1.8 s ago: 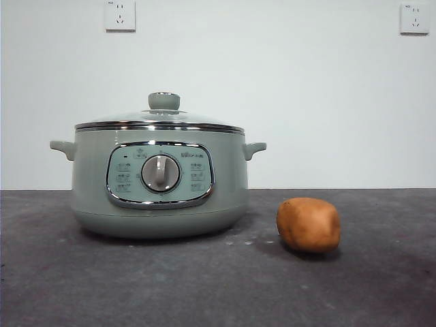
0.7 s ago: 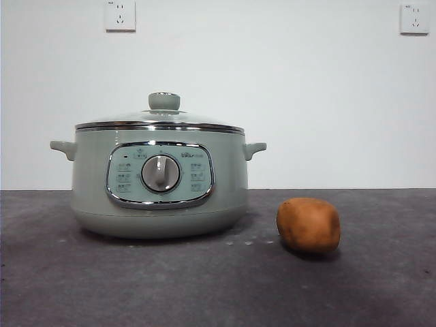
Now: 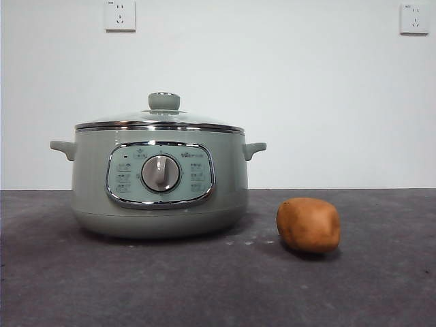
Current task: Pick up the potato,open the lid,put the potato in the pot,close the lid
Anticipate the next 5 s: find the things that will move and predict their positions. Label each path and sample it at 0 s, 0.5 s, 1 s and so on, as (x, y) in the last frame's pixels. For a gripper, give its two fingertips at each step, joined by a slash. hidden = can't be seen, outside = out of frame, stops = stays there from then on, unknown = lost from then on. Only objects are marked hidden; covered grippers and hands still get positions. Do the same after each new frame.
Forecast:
potato: (309, 225) (309, 225) (309, 225) (309, 225) (309, 225) (309, 225) (310, 226) (345, 127) (384, 20) (405, 10) (407, 11)
left gripper: outside outside outside outside outside outside outside outside outside (137, 88)/(178, 75) (142, 111)/(184, 104)
right gripper: outside outside outside outside (359, 78)/(397, 109) (285, 190)/(348, 203) (284, 221)/(336, 222) (316, 120)/(372, 127) (349, 12)/(413, 27) outside outside

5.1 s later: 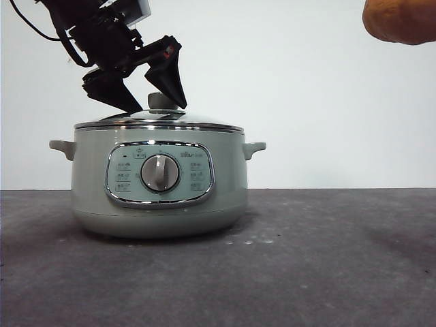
potato: (407, 11) (409, 13) (407, 11) (357, 15) (263, 33) (175, 101) hidden hidden hidden hidden hidden
glass pot lid: (160, 118) (160, 118) (152, 101) (82, 29) (28, 18) (9, 5) (7, 3) (7, 3) (7, 3) (21, 7) (79, 45)
left gripper: (142, 112)/(185, 108) (150, 108)/(180, 106) (141, 87)/(171, 83) outside outside outside outside outside outside outside (49, 19)/(97, 16)
right gripper: outside outside outside (318, 2)/(373, 19) (241, 22)/(283, 38) (158, 95)/(194, 102) (151, 151)/(187, 154) (148, 145)/(189, 149) (157, 25)/(198, 40) outside outside

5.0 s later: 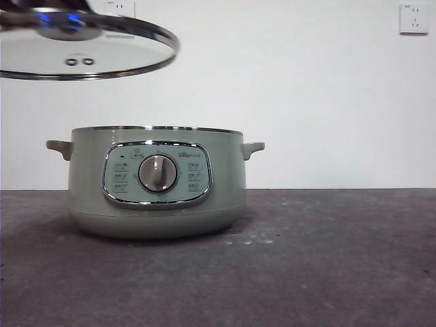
glass pot lid: (76, 44) (135, 75) (149, 109) (152, 111) (156, 113) (163, 113) (163, 113) (157, 117) stops
left gripper: (46, 18)/(94, 15) (122, 58)/(157, 53) (140, 97)/(170, 93) (143, 101)/(173, 98) (147, 104)/(177, 101) (154, 104)/(185, 101) (154, 104)/(185, 101) (149, 108)/(179, 106) (149, 108)/(179, 106) (148, 106)/(184, 101) (137, 82)/(177, 70)

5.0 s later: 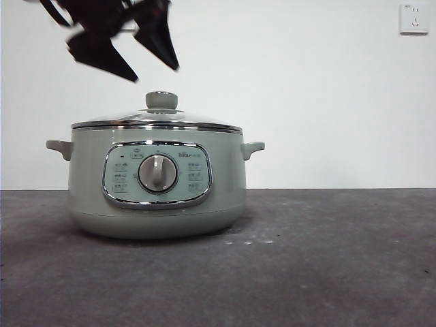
left gripper: (136, 81)/(177, 69) (80, 3)/(127, 0) outside outside outside outside outside outside outside outside outside

